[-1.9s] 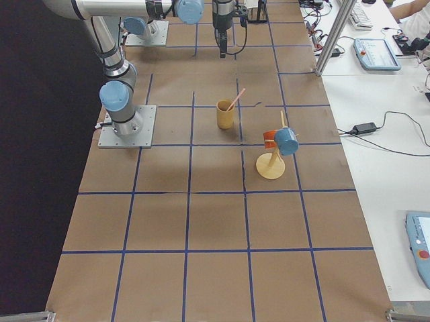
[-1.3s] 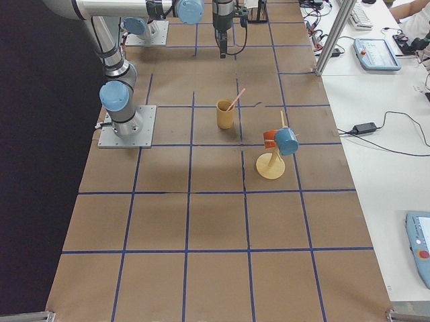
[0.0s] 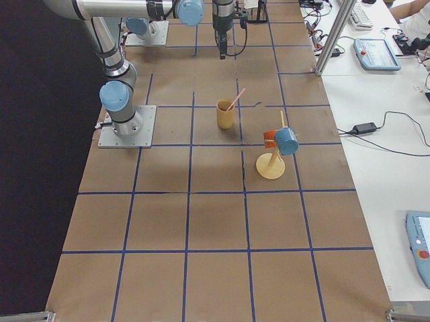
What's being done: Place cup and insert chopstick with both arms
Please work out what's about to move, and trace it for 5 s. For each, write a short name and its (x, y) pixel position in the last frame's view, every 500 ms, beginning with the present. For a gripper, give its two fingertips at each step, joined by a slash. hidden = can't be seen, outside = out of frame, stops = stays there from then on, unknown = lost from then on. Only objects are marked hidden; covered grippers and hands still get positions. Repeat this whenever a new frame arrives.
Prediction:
robot's left gripper: outside outside outside outside/(222, 3) (219, 7)/(221, 15) (219, 14)/(221, 21) (219, 18)/(220, 22) (221, 19)/(221, 20) (230, 25)/(230, 26) (238, 42)/(238, 43) (235, 55)/(236, 56)
robot's right gripper: (221, 45)/(222, 59) (225, 43)/(227, 56) (228, 50)/(229, 64) (236, 68)/(240, 81) (241, 81)/(247, 93) (240, 87)/(245, 99) (240, 90)/(244, 100) (241, 93)/(243, 98) (241, 94)/(243, 97) stops

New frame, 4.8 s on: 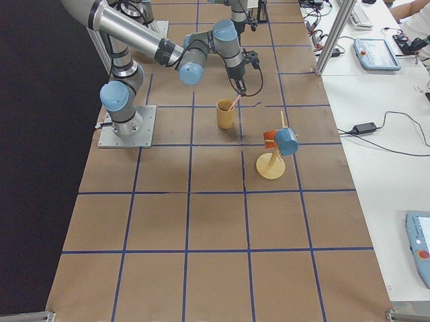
pink chopstick: (232, 105) (233, 99) (234, 93) (237, 82) (242, 69) (239, 56) (240, 44) (240, 43) (241, 46) (241, 50) (240, 55)
robot's left gripper: (237, 52)/(237, 53) (236, 55)/(236, 57) (241, 37)/(243, 45) (241, 2)/(243, 10) outside outside outside stops
robot's right gripper: (243, 94)/(243, 96) (245, 91)/(245, 92) (244, 81)/(245, 82) (250, 67)/(250, 68) (254, 53)/(255, 55) (252, 40)/(252, 42) (251, 29)/(251, 30) (251, 27)/(251, 29) (251, 29)/(251, 31) (251, 34)/(251, 36) (249, 31)/(251, 41)

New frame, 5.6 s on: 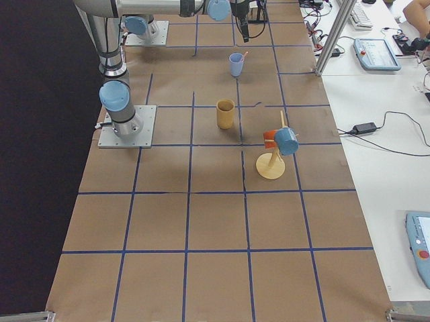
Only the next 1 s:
robot's right gripper: (244, 30)/(246, 43) (238, 43)/(240, 57) (229, 46)/(229, 60)

